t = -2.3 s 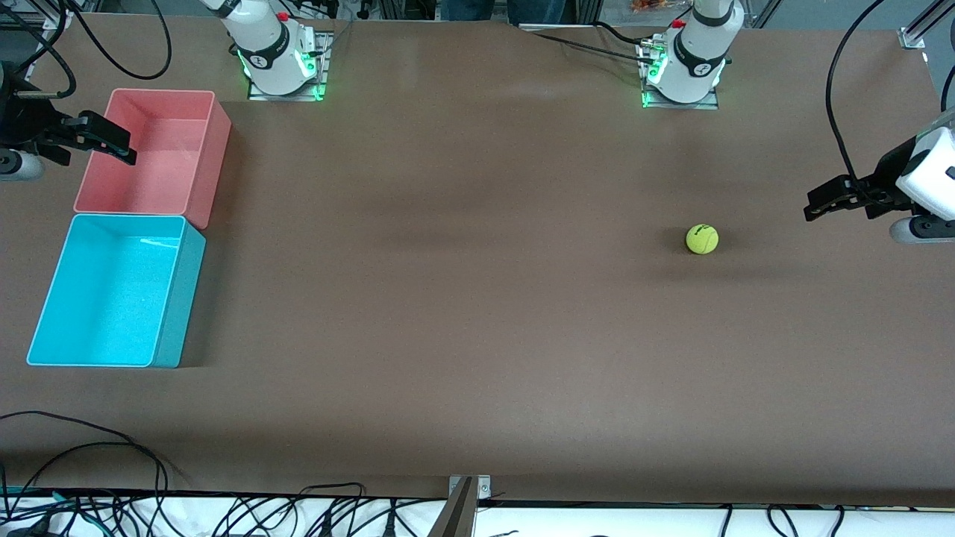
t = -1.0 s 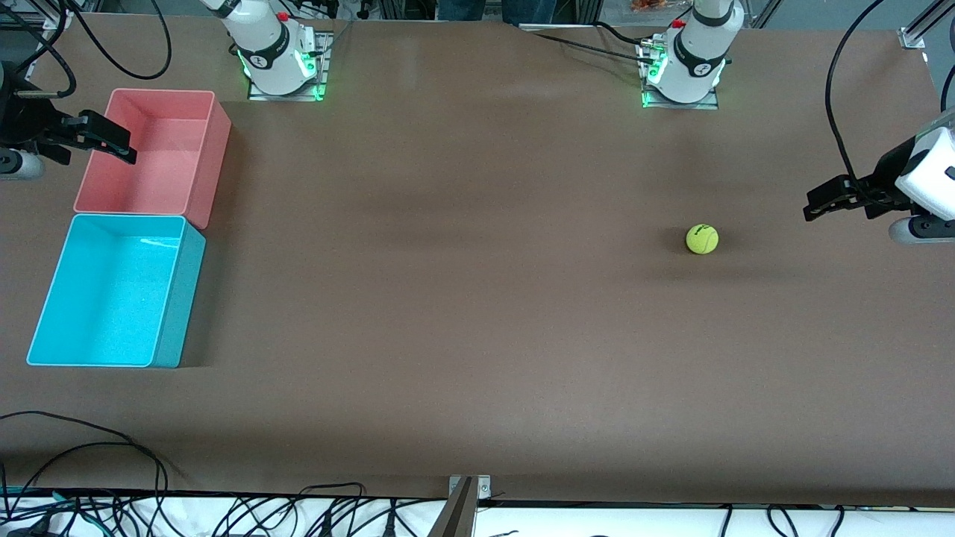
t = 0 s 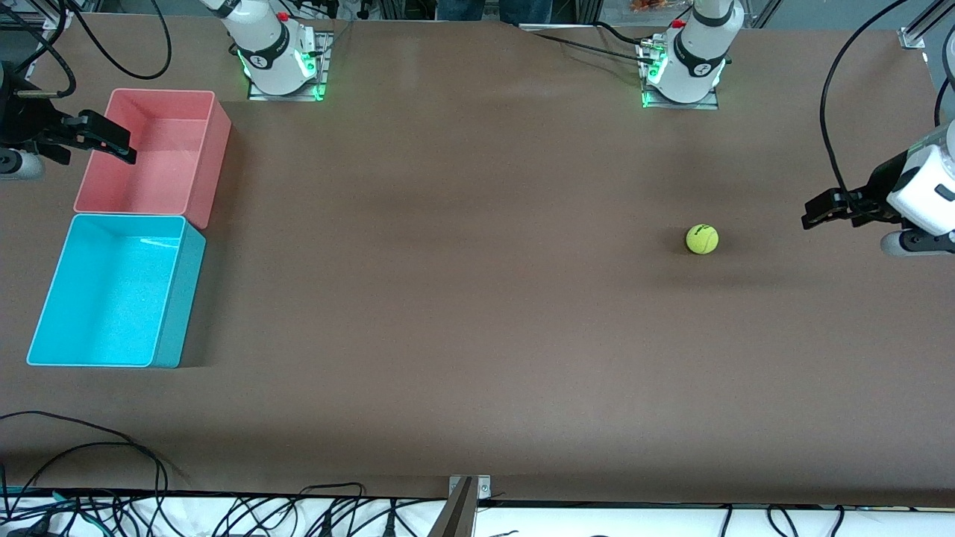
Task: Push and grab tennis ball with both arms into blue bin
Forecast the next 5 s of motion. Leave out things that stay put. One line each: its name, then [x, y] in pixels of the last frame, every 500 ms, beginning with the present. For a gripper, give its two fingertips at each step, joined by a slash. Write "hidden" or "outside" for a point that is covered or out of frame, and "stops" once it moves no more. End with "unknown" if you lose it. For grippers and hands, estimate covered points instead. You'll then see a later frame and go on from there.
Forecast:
yellow tennis ball: [701, 239] [701, 239] [701, 239] [701, 239] [701, 239] [701, 239] [701, 239] [701, 239] [648, 244] [557, 246] [463, 246]
robot's left gripper: [806, 222]/[854, 220] [823, 226]/[825, 226] [853, 223]/[853, 223] [800, 240]/[800, 239] [762, 234]/[762, 233] [738, 234]/[738, 233] [727, 235]/[727, 235] [775, 230]/[775, 230] [692, 231]/[692, 231] [730, 242]/[730, 242] [785, 261]/[785, 260]

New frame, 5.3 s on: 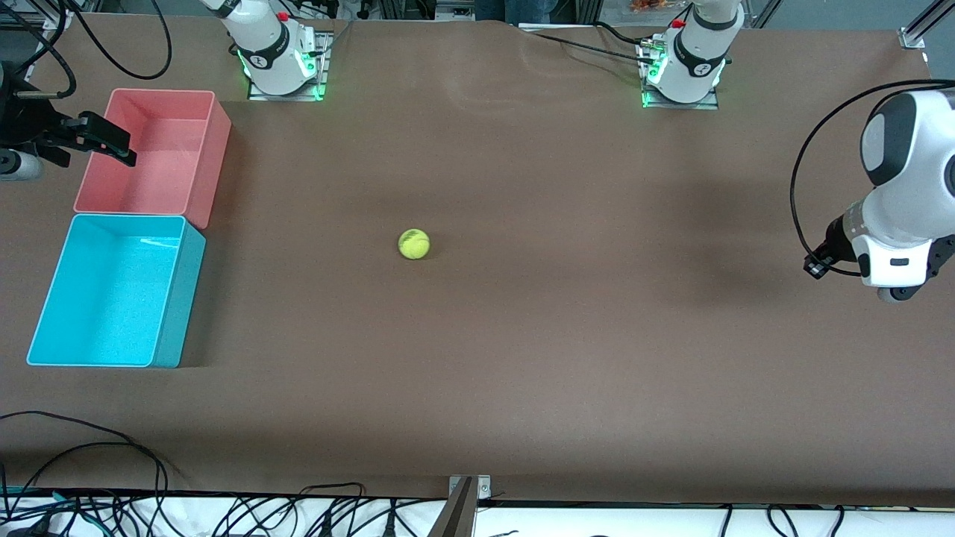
yellow tennis ball: [413, 243] [353, 236] [297, 228] [260, 218] [245, 214] [242, 209] [242, 206] [233, 209] [210, 218] [173, 229] [115, 243]
robot's left gripper: [810, 259]/[810, 259] [830, 247]/[833, 246] [815, 249]/[860, 237] [816, 250]/[871, 236] [814, 247]/[869, 234] [805, 235]/[861, 223] [787, 231]/[844, 220] stops
robot's right gripper: [70, 161]/[131, 160] [79, 163]/[138, 162] [125, 191]/[177, 190] [182, 214]/[226, 213] [208, 220]/[248, 217] [214, 221]/[254, 217] [222, 210]/[260, 205] [230, 209]/[253, 204] [208, 215]/[231, 212] [170, 234]/[197, 230] [112, 244]/[139, 240]

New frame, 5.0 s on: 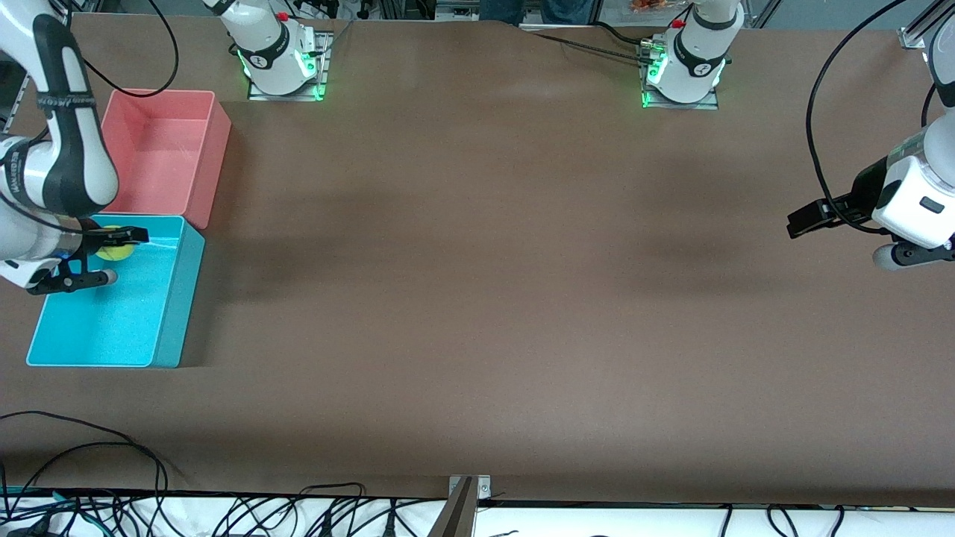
yellow tennis ball: [115, 243] [139, 251] [144, 252] [149, 253] stops
robot's left gripper: [793, 230]/[849, 219] [793, 230]/[849, 219] [793, 230]/[849, 219] [793, 230]/[849, 219] [793, 230]/[849, 219] [793, 230]/[849, 219] [799, 231]/[855, 220] [819, 231]/[872, 216] [830, 215]/[888, 206] [811, 213]/[866, 207] [810, 213]/[865, 207]
robot's right gripper: [112, 244]/[139, 240] [139, 251]/[161, 248] [144, 253]/[171, 248] [123, 262]/[160, 256] [85, 258]/[128, 247] [62, 234]/[112, 223] [85, 212]/[138, 198] [100, 196]/[156, 184] [89, 212]/[144, 205] [104, 177]/[163, 168] [96, 182]/[153, 174]

